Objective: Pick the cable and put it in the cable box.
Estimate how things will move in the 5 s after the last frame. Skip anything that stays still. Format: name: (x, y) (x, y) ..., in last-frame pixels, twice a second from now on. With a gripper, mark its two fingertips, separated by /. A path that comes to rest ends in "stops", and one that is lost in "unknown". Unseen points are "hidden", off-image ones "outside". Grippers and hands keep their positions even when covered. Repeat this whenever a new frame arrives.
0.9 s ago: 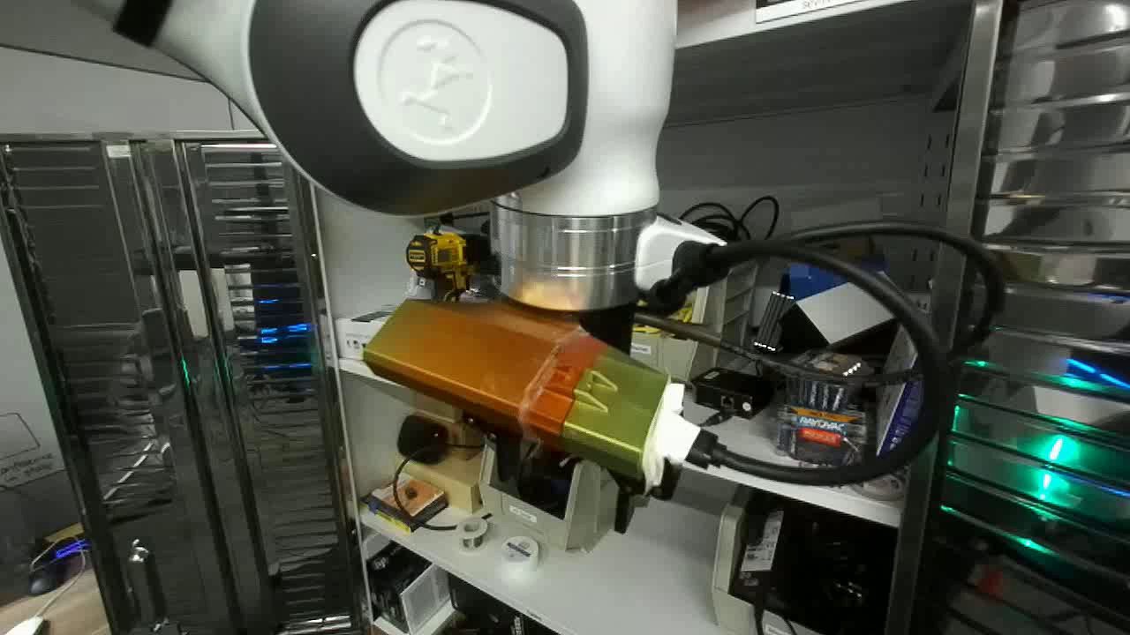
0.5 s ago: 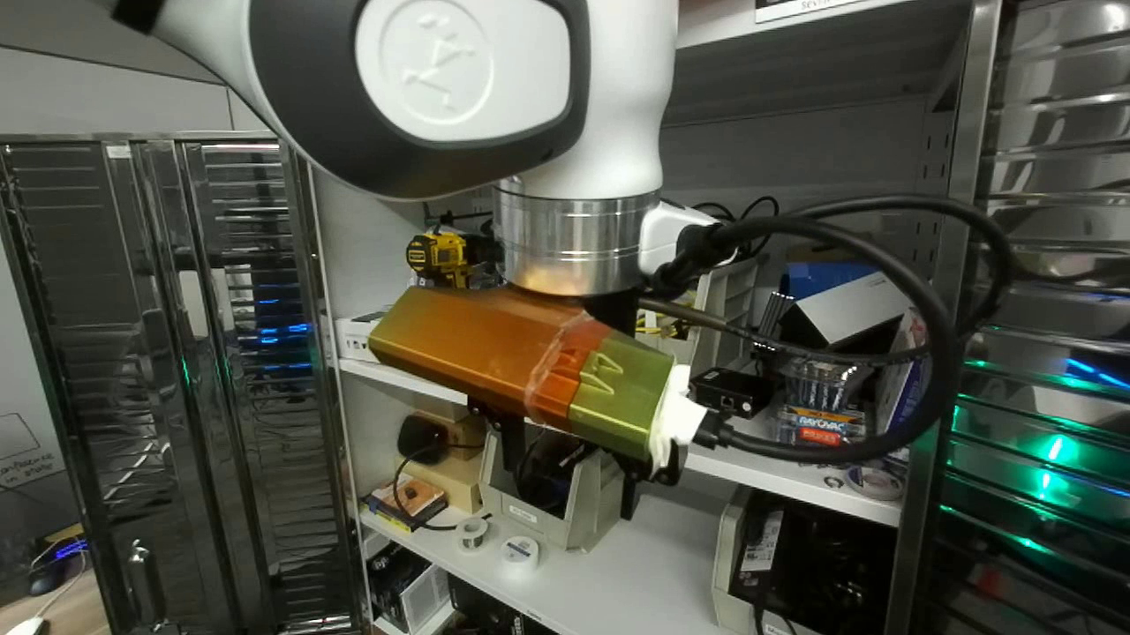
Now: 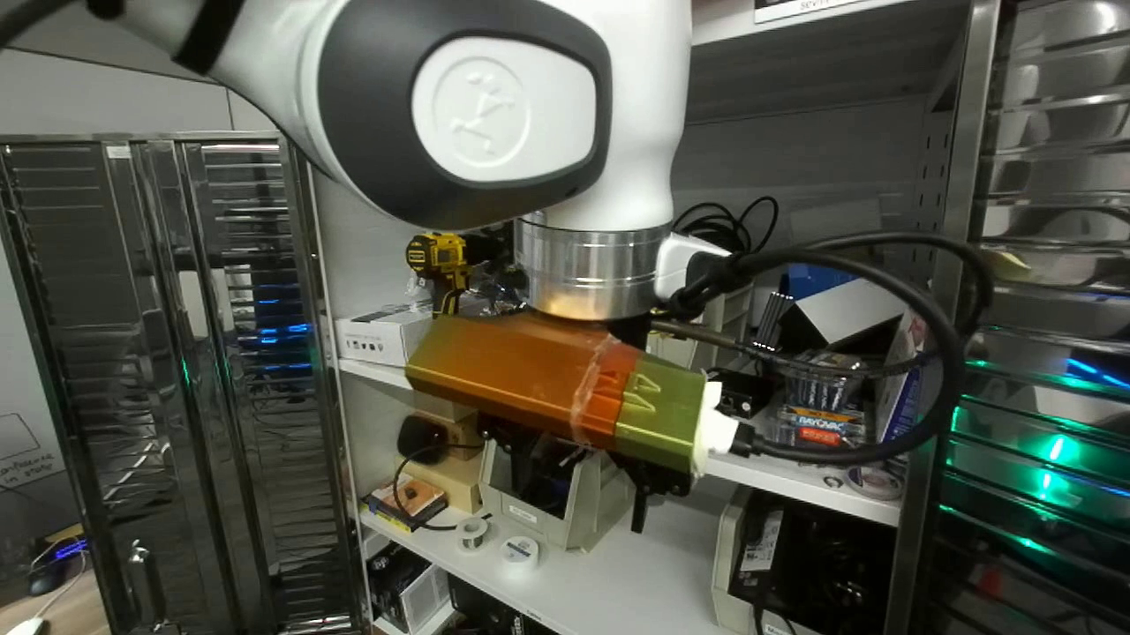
short black cable: hidden (664, 418) (664, 418) (664, 418) (663, 417) (661, 417) (652, 401) (641, 378) (629, 355) (625, 351) (643, 323)
gripper: (635, 525)/(526, 490) (616, 485)/(520, 485) (621, 443)/(541, 469) (655, 396)/(607, 437) (644, 384)/(619, 426) (648, 400)/(634, 429) (648, 423)/(640, 437) (648, 416)/(640, 429) (631, 360)/(621, 377) (643, 349)/(630, 371) (608, 296)/(591, 315)

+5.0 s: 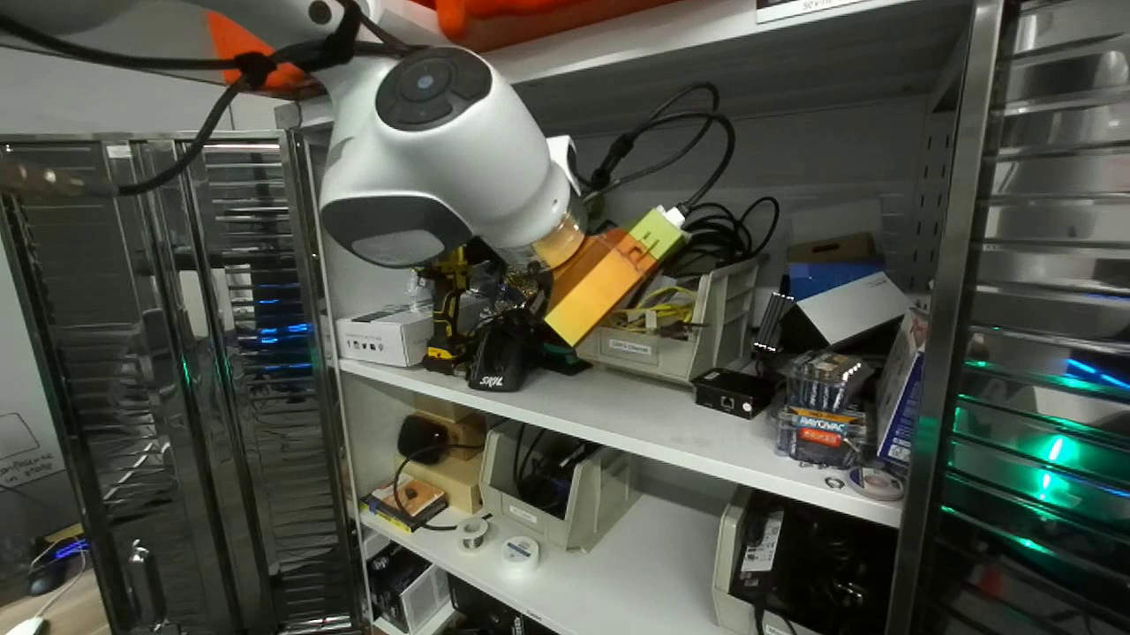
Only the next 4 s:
gripper: (608, 296)/(591, 315) (610, 234)/(594, 252) (649, 244)/(634, 262) (659, 240)/(641, 263) (666, 233)/(626, 281) (670, 314)/(623, 360) (638, 395)/(579, 439) (581, 619)/outside outside

